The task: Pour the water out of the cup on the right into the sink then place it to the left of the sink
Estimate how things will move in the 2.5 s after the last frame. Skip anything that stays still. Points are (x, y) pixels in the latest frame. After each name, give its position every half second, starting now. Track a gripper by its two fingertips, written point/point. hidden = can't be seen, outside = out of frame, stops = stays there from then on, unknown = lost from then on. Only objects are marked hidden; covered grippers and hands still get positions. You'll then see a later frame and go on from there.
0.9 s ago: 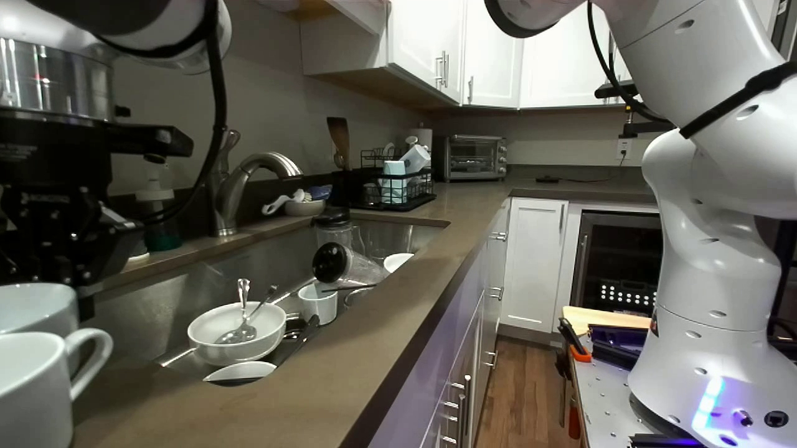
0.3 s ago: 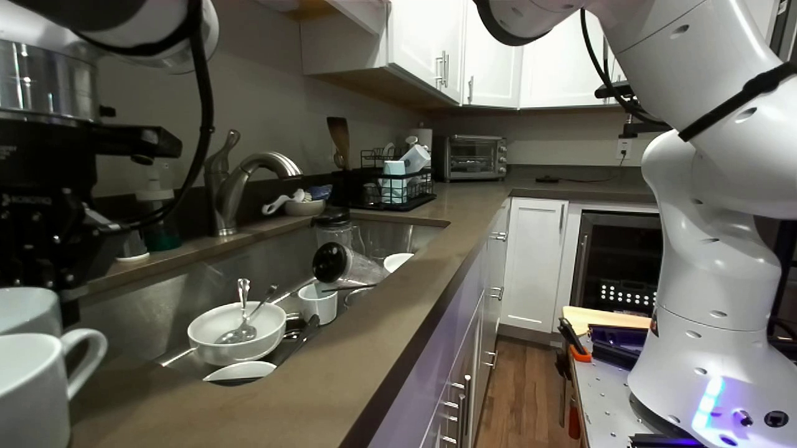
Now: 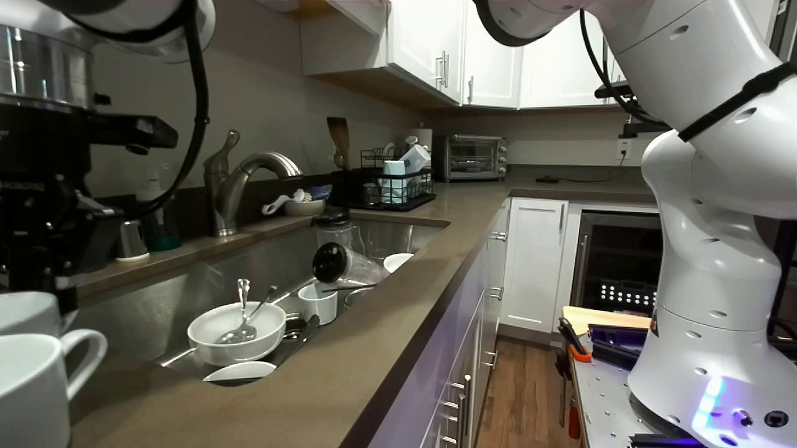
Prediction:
gripper: (34, 311)/(63, 313) (17, 289)/(81, 294) (45, 251)/(89, 256) (79, 223)/(120, 231) stops

